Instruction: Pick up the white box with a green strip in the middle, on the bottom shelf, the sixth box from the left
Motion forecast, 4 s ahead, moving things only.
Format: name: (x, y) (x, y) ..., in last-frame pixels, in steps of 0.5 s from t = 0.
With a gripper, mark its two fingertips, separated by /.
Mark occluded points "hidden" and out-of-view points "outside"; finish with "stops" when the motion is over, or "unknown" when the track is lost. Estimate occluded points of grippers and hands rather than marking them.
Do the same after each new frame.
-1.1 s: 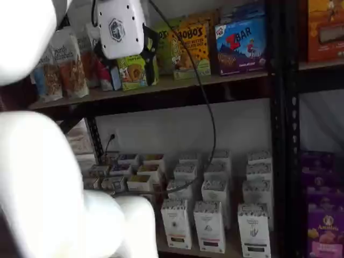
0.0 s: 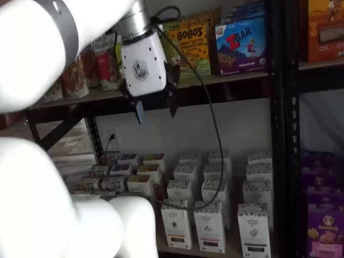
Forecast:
gripper: (143, 117)/(172, 111) (158, 146)/(186, 144) (172, 170)/(198, 168) (178, 186)/(203, 184) (182, 196)/(206, 195) (189, 206)/(212, 204) (202, 207)/(225, 205) (215, 211)/(237, 209) (225, 212)/(247, 211)

